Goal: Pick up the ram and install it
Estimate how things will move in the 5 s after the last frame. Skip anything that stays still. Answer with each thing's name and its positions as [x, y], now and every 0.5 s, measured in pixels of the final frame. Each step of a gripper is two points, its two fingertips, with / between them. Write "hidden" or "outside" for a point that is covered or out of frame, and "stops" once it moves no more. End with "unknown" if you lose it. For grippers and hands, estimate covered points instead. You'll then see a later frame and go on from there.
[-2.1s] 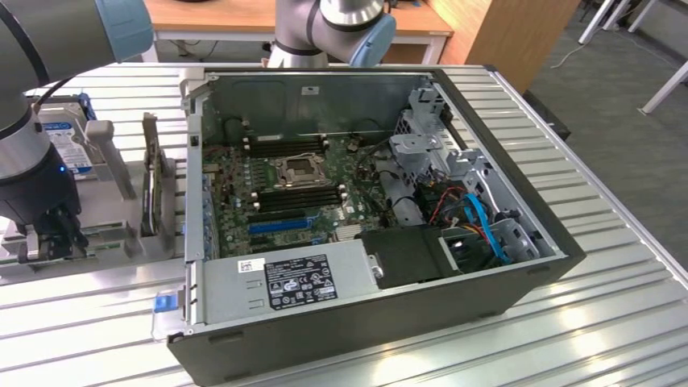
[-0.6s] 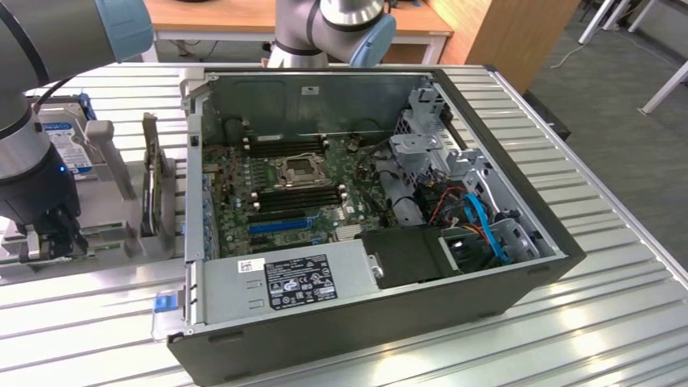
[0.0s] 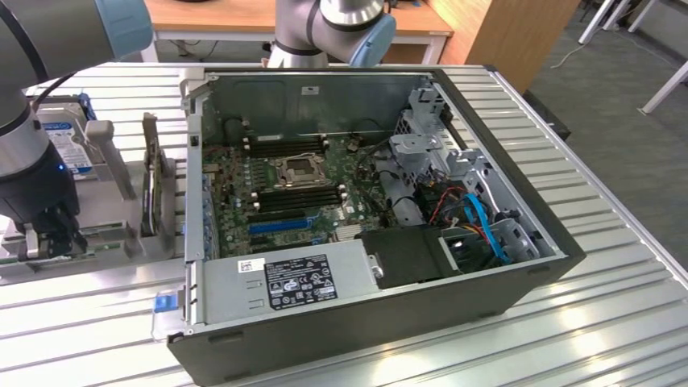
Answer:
green RAM stick: [58, 256] [57, 254] [54, 251] [52, 247] [48, 242] [44, 236] [40, 231] [36, 226] [33, 220] [29, 215] [25, 209]
black two-finger gripper: [77, 254]/[79, 250] [76, 251]/[77, 248] [73, 248]/[74, 245] [70, 244]/[71, 241] [65, 239]/[67, 236] [61, 234]/[62, 231] [56, 229]/[58, 225] [51, 223]/[53, 219] [47, 217]/[48, 214] [42, 211]/[44, 208] [37, 205]/[39, 202]

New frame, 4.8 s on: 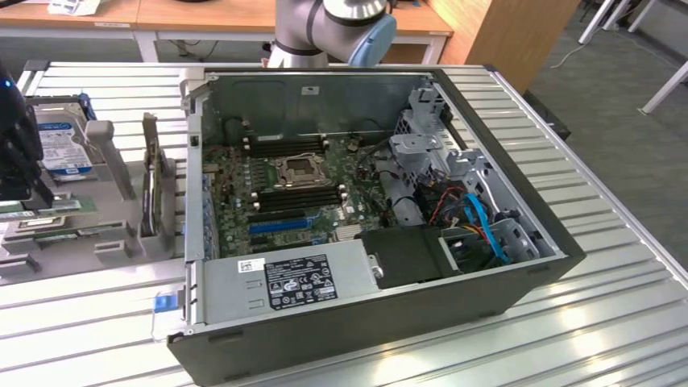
green RAM stick: [27, 212] [23, 206] [19, 199] [15, 193] [11, 187] [8, 182] [5, 176] [3, 170] [2, 164] [2, 158] [1, 151]
black two-finger gripper: [39, 207]/[41, 204] [33, 201]/[35, 198] [28, 195]/[30, 192] [23, 189]/[25, 186] [19, 184]/[21, 181] [15, 178]/[17, 175] [10, 172]/[12, 169] [7, 166]/[9, 163] [4, 159]/[6, 156] [1, 152]/[4, 149] [0, 148]/[2, 145]

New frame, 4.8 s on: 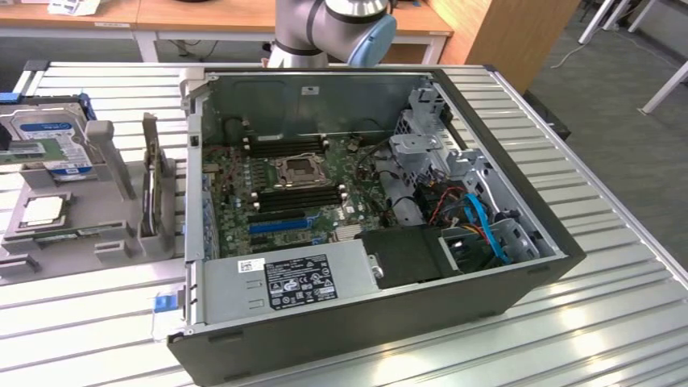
green RAM stick: [1, 154] [1, 147] [1, 140] [1, 136] [1, 134] [1, 134] [2, 133] [2, 133] [3, 133] [4, 133] [10, 133]
black two-finger gripper: [0, 148]/[2, 145] outside outside outside outside outside outside outside outside [13, 129]/[15, 126] [19, 129]/[22, 126]

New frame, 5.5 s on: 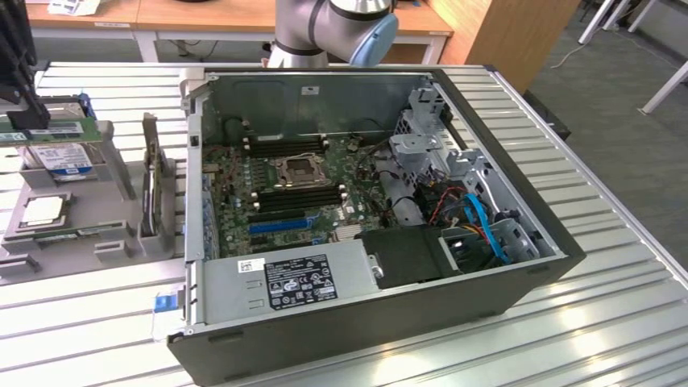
green RAM stick: [18, 133] [27, 133] [36, 133] [46, 132] [57, 132] [68, 131] [79, 130] [90, 130] [102, 130] [115, 129] [128, 128]
black two-finger gripper: [30, 129]/[32, 126] [42, 128]/[44, 125] [53, 128]/[55, 124] [64, 127]/[67, 124] [77, 126]/[79, 123] [90, 126]/[92, 123] [102, 126]/[104, 123] [113, 125]/[115, 122] [126, 125]/[127, 121] [137, 124]/[139, 121] [150, 124]/[151, 120]

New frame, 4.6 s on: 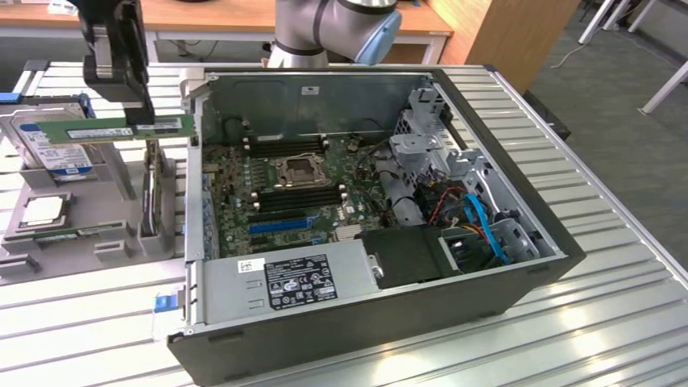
green RAM stick: [117, 129] [131, 128] [144, 128] [157, 127] [169, 126] [182, 126] [195, 126] [206, 125] [217, 124] [229, 124] [240, 123]
black two-finger gripper: [140, 124]/[141, 120] [152, 124]/[153, 120] [165, 123]/[166, 120] [178, 123]/[179, 119] [191, 122]/[192, 119] [204, 121]/[204, 118] [216, 120]/[216, 117] [228, 120]/[228, 117] [240, 120]/[240, 116] [252, 119]/[252, 116] [263, 119]/[263, 116]

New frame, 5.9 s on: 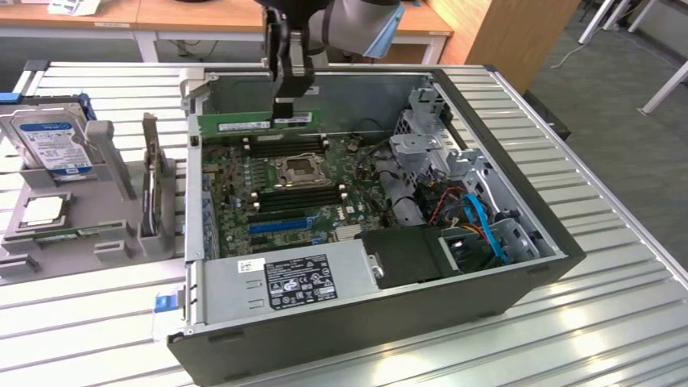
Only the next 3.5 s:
green RAM stick: [260, 123] [270, 123] [280, 122] [290, 121] [298, 121] [305, 121] [312, 121] [312, 121]
black two-finger gripper: [283, 118]/[283, 115] [293, 117]/[292, 114] [302, 117]/[301, 114] [312, 117]/[311, 114] [320, 117]/[319, 113] [328, 116]/[327, 113] [334, 116]/[333, 113] [334, 116]/[333, 113]

